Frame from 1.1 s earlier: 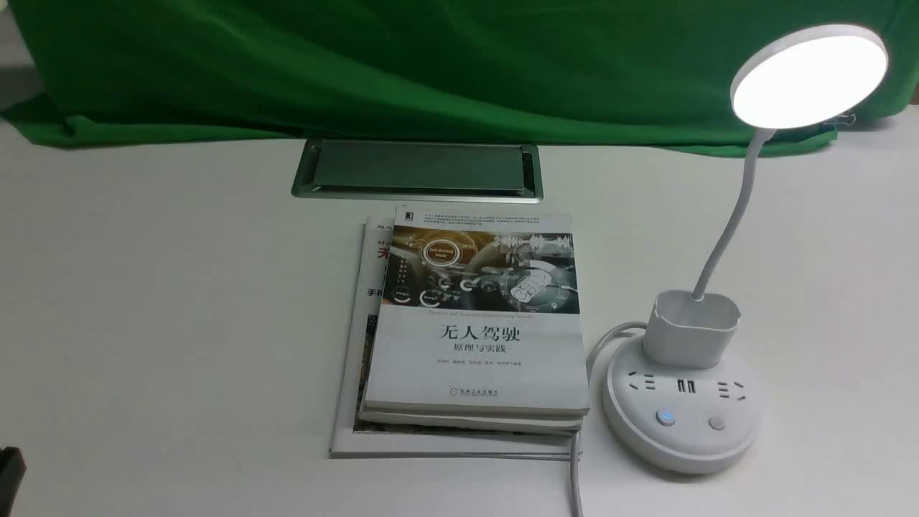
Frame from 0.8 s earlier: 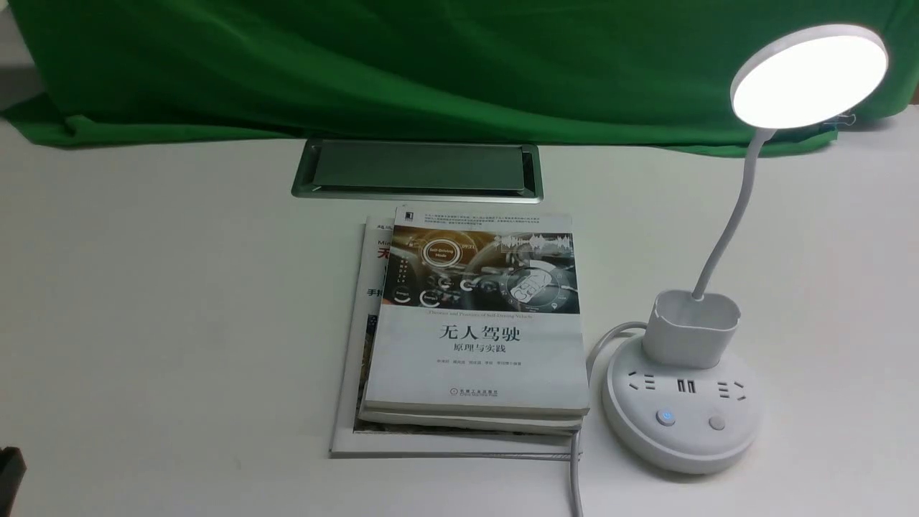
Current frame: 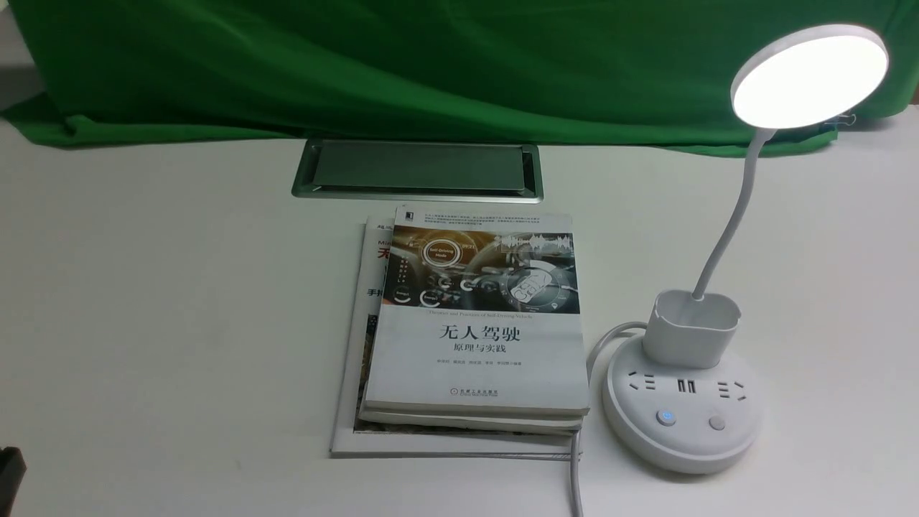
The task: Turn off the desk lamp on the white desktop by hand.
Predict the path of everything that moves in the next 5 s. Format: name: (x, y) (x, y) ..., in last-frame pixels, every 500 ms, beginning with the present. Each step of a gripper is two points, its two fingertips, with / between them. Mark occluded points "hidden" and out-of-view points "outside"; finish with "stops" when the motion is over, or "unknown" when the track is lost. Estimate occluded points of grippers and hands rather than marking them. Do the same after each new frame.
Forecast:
robot's right gripper: outside outside (916, 414)/outside (752, 401)/(758, 399) (723, 406)/(727, 405) (713, 427)/(717, 426) (714, 407)/(718, 406) (711, 422)/(715, 421) (723, 395)/(727, 394) (843, 430)/(848, 429) outside

